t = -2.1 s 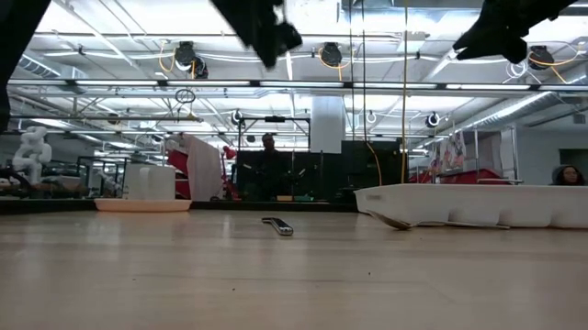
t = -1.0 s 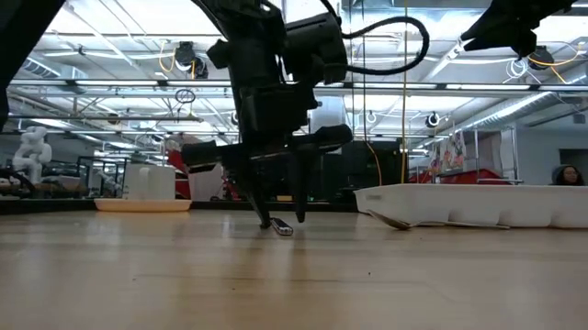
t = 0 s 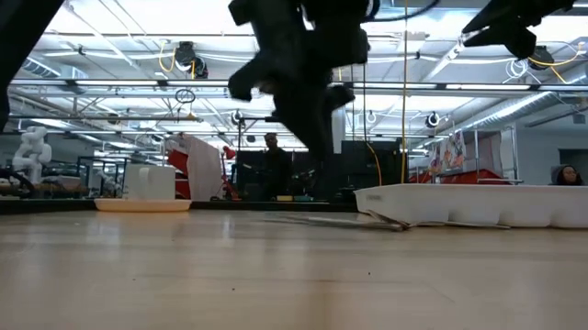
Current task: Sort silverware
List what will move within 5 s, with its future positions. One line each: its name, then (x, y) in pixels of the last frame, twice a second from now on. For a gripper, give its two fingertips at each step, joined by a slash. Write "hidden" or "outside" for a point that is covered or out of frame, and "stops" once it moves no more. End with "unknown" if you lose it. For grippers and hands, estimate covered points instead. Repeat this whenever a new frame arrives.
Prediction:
metal knife: (335, 223) (335, 223) (335, 223) (337, 223) (339, 205) (342, 160) (345, 115) (387, 112) (407, 158) hidden hidden
metal fork: (435, 223) (435, 223) (435, 223) (437, 222) (441, 222) (450, 222) (459, 223) stops
robot's left gripper: (326, 165)/(326, 165) (299, 29)/(299, 29) outside outside outside outside outside outside outside stops
robot's right gripper: (458, 33)/(460, 45) (429, 86)/(426, 102) (367, 148)/(367, 157) (338, 218)/(344, 217) (360, 255)/(361, 255) (304, 189)/(304, 189) (338, 117)/(338, 117) (399, 96)/(399, 96) (411, 171)/(411, 171) (412, 187)/(412, 187) (396, 185)/(410, 190)

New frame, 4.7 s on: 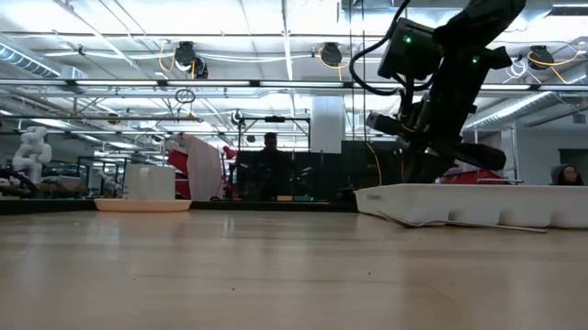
metal fork: (459, 223) (459, 223) (459, 223) (459, 223) (459, 223) (470, 223) (485, 225) stops
robot's left gripper: outside outside (251, 53)/(253, 50) (348, 135)/(356, 125) (344, 204)/(363, 186) (373, 227)/(390, 207) (384, 241)/(396, 227) (383, 246)/(395, 233) (385, 261)/(397, 249) (388, 254)/(396, 247) (380, 254)/(394, 240)
robot's right gripper: (404, 196)/(405, 196) (388, 165)/(409, 174) (408, 72)/(422, 89) (443, 55)/(456, 74) (447, 52)/(460, 72) stops

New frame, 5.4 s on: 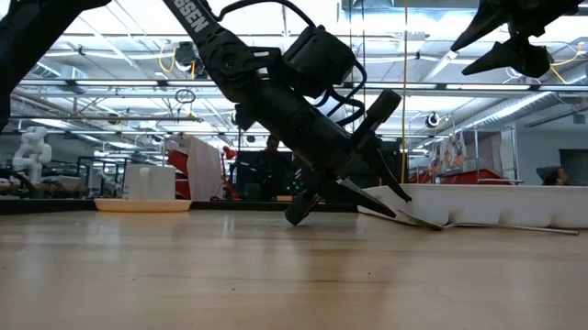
metal fork: (488, 225) (509, 225) (509, 225) (510, 225) (510, 225) (499, 208) (434, 131) (457, 138) (471, 149) (470, 173) hidden
robot's left gripper: (383, 256)/(398, 243) (403, 254)/(406, 251) (411, 217)/(411, 217) (349, 62)/(350, 62) (325, 60)/(325, 59) (305, 63)/(306, 62) (280, 40)/(280, 39) (260, 48)/(261, 47) outside outside outside
robot's right gripper: (451, 52)/(462, 73) (451, 52)/(462, 73) (472, 70)/(473, 91) (529, 176)/(501, 179) (513, 253)/(489, 242) (503, 241)/(502, 241) (398, 118)/(398, 118) (412, 130)/(412, 130) (470, 150)/(470, 150) (453, 170)/(453, 170) (466, 201)/(466, 201)

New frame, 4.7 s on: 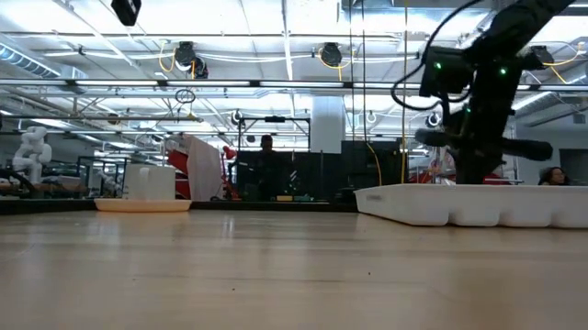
robot's left gripper: outside outside (140, 15)/(139, 14) (142, 37)/(142, 36) (145, 21)/(145, 20) outside (100, 3)/(99, 2) (102, 24)/(101, 22) (134, 71)/(134, 70) stops
robot's right gripper: (460, 194)/(460, 194) (460, 200)/(461, 200) (453, 189)/(462, 190) (457, 7)/(455, 15) (521, 1)/(516, 7) outside outside (543, 32)/(534, 36) stops

